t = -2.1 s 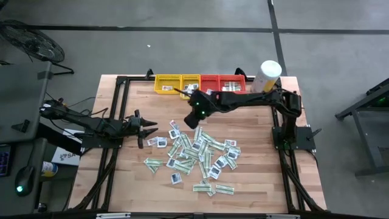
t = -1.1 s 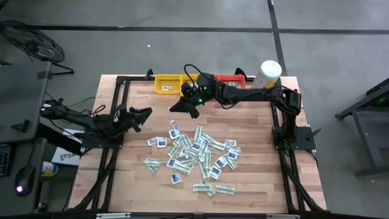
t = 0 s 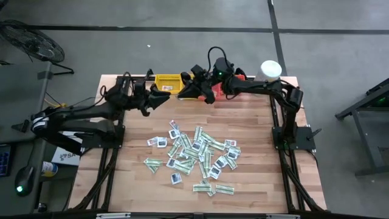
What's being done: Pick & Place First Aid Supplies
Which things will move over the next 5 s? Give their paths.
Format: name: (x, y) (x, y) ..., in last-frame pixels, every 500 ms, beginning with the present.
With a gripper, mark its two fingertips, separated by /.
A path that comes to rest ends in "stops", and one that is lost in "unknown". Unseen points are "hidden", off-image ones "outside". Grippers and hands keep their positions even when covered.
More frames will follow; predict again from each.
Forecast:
small red-and-white packet: (177, 98) (181, 99) (180, 98) (177, 96) (178, 95) (179, 93) (165, 84) hidden hidden (170, 88) (170, 88)
robot's left gripper: (171, 93)/(169, 96) (172, 92)/(170, 95) (178, 94)/(176, 98) (178, 96)/(176, 99) (178, 97)/(178, 97) (182, 93)/(182, 93) (165, 85)/(165, 85) (168, 82)/(168, 82) (169, 83)/(169, 83) (167, 83)/(169, 83) (156, 104)/(158, 106)
robot's right gripper: (180, 96)/(180, 96) (182, 99)/(182, 99) (183, 98)/(183, 98) (181, 93)/(181, 93) (180, 92)/(180, 92) (187, 77)/(184, 74) (189, 74)/(186, 70) (188, 76)/(185, 73) (188, 79)/(186, 76) (188, 80)/(186, 78) (186, 83)/(185, 80)

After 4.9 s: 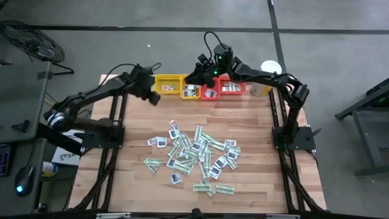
small red-and-white packet: (174, 125) (174, 125) (174, 125) (174, 125) (174, 125) (174, 125) (173, 124) hidden hidden hidden (173, 87)
robot's left gripper: (158, 99)/(160, 100) (159, 114)/(161, 117) (175, 118)/(175, 122) (177, 123)/(176, 127) (178, 123)/(176, 127) (174, 126)/(173, 128) (171, 121)/(171, 121) (170, 95)/(170, 95) (169, 83)/(169, 83) (168, 85)/(169, 85) (168, 81)/(171, 83)
robot's right gripper: (186, 82)/(185, 79) (185, 83)/(184, 80) (185, 85)/(184, 82) (186, 87)/(184, 84) (187, 89)/(185, 86) (189, 92)/(188, 90) (198, 105)/(199, 101) (197, 110)/(198, 105) (192, 118)/(193, 112) (195, 122)/(196, 116) (206, 122)/(207, 116)

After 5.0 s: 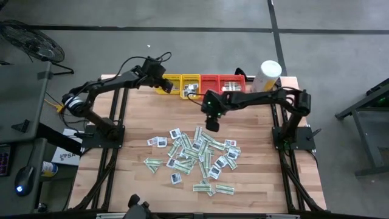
small red-and-white packet: (230, 143) (230, 143) hidden hidden hidden hidden (196, 108) (194, 100) (192, 101) stops
robot's left gripper: (168, 81)/(171, 83) (168, 87)/(171, 90) (167, 101)/(169, 104) (168, 109)/(170, 113) (168, 111)/(170, 114) (168, 112)/(170, 116) (173, 111)/(175, 114) (187, 108)/(189, 112) (192, 103)/(195, 107) (195, 102)/(197, 105) (196, 104)/(196, 104)
robot's right gripper: (206, 122)/(207, 116) (226, 133)/(227, 127) (228, 142)/(228, 135) (227, 144)/(228, 138) (228, 142)/(228, 139) (220, 133)/(220, 133) (201, 117)/(201, 117) (194, 98)/(194, 98) (193, 99)/(193, 99) (192, 101)/(192, 101) (191, 104)/(191, 104)

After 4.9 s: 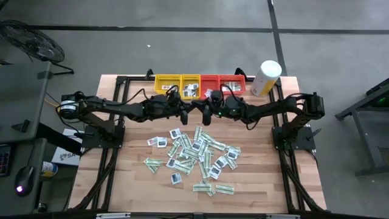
small red-and-white packet: (190, 103) (190, 102) hidden hidden hidden (166, 87) stops
robot's left gripper: (196, 104)/(196, 104) (192, 104)/(192, 104) (180, 90)/(180, 90) (168, 83)/(168, 83) (165, 85)/(167, 85) (163, 86)/(166, 87) (148, 110)/(151, 112) (145, 129)/(148, 130) (142, 136)/(145, 137) (144, 138)/(147, 139) (147, 139)/(150, 140)
robot's right gripper: (191, 103)/(191, 103) (198, 97)/(200, 93) (206, 95)/(209, 90) (207, 95)/(211, 90) (208, 95)/(212, 91) (209, 98)/(213, 94) (210, 101)/(213, 97) stops

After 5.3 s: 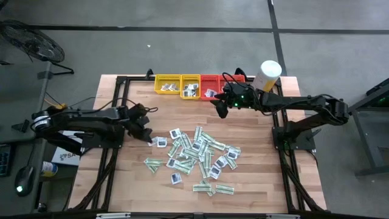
small red-and-white packet: (153, 141) (154, 142) (154, 141) (159, 121) (165, 103) (168, 90) (168, 86) stops
robot's left gripper: (145, 144)/(149, 145) (146, 144)/(149, 145) (148, 144)/(148, 144) (156, 125)/(156, 125) (160, 101)/(160, 101) (166, 90)/(166, 90) (164, 85)/(164, 85) (160, 86)/(162, 88) (156, 110)/(158, 113) (158, 134)/(160, 136) (157, 139)/(161, 141)

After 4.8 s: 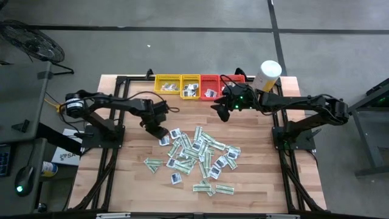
square blue-and-white packet: (164, 141) (165, 141) (167, 141) (168, 139) (174, 118) (183, 102) (187, 87) (191, 84) stops
robot's left gripper: (157, 138)/(161, 140) (159, 140)/(162, 142) (160, 141)/(161, 142) (162, 139)/(162, 139) (170, 118)/(170, 118) (179, 103)/(179, 103) (184, 90)/(184, 90) (190, 84)/(190, 84) (186, 85)/(186, 85) stops

